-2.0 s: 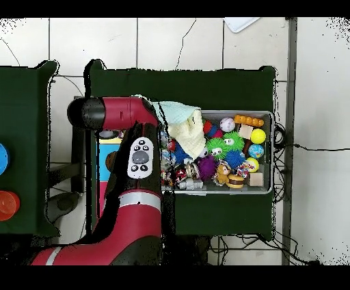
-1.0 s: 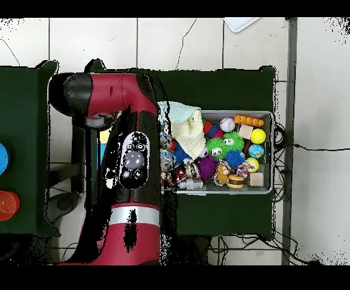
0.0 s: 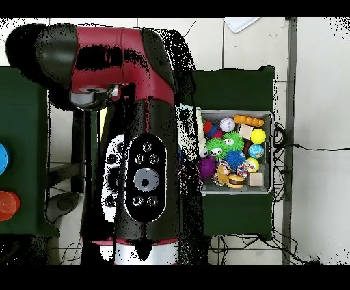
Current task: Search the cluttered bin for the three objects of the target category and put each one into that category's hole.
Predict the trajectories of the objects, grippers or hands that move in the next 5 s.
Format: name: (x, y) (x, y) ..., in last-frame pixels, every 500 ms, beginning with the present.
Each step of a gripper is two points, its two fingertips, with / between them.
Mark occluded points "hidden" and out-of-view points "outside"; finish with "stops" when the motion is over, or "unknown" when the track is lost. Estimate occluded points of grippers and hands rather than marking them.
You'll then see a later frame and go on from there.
gripper: (102, 97)/(117, 96) (130, 96)/(144, 97) (166, 104)/(179, 106) (175, 119)/(188, 121) (165, 133)/(178, 136) (169, 151)/(181, 153) (174, 157)/(185, 158) (163, 156)/(174, 156) (159, 160)/(169, 160) (159, 160)/(170, 160) (154, 174)/(164, 173)

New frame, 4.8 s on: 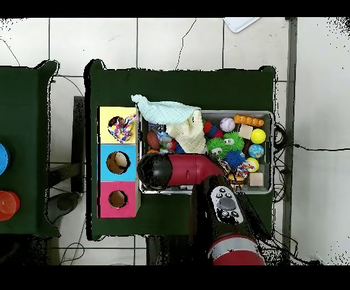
gripper: (156, 166)/(167, 166) (151, 187)/(161, 187) (160, 197)/(170, 195) (170, 197)/(180, 195) (166, 197)/(175, 196) (161, 196)/(171, 194) (160, 195)/(170, 193) (161, 196)/(170, 194) (166, 195)/(176, 194) (167, 195)/(177, 193) (167, 192)/(177, 190)

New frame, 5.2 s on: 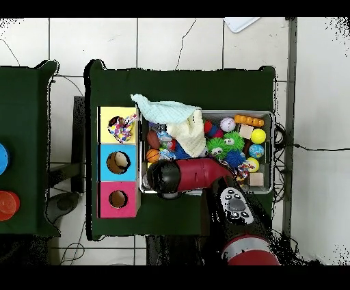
gripper: (167, 182)/(177, 180) (168, 161)/(178, 159) (168, 158)/(178, 157) (166, 162)/(176, 161) (163, 172)/(173, 170) (160, 173)/(170, 172) (154, 170)/(164, 169) (155, 170)/(164, 169) (161, 170)/(161, 170) (164, 174)/(164, 174) (160, 166)/(160, 166)

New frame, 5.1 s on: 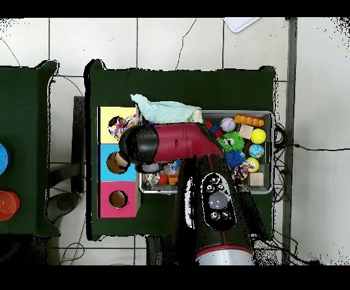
gripper: (157, 147)/(157, 147) (143, 112)/(143, 112) (117, 106)/(117, 106) (105, 116)/(105, 116) (110, 132)/(110, 132) (112, 141)/(112, 141) (119, 134)/(119, 134) (124, 121)/(124, 121) (129, 107)/(129, 107) (130, 108)/(130, 108) (123, 117)/(123, 117)

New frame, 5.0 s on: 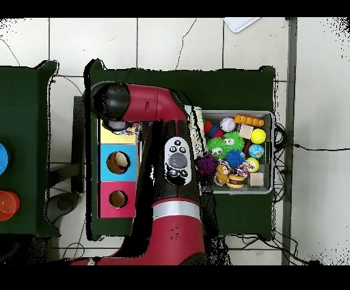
crumpled colourful wrapping paper: (132, 126) (125, 131) (125, 132) (124, 129) stops
gripper: (125, 114)/(125, 114) (113, 129)/(113, 129) (118, 122)/(118, 122) (122, 121)/(122, 121) (120, 122)/(126, 122) (118, 125)/(126, 125) (114, 124)/(124, 124) (117, 114)/(129, 114) (142, 118)/(154, 119) (157, 139)/(157, 139) (150, 148)/(150, 148)

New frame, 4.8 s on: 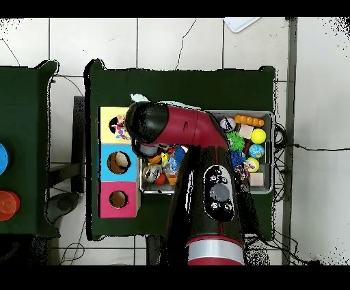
gripper: (153, 147)/(153, 147) (149, 145)/(149, 145) (143, 145)/(143, 145) (142, 145)/(142, 145) (139, 145)/(139, 145) (137, 145)/(137, 145) (133, 141)/(133, 141) (131, 140)/(131, 140) (133, 141)/(133, 141) (132, 140)/(132, 140) (130, 138)/(130, 138)

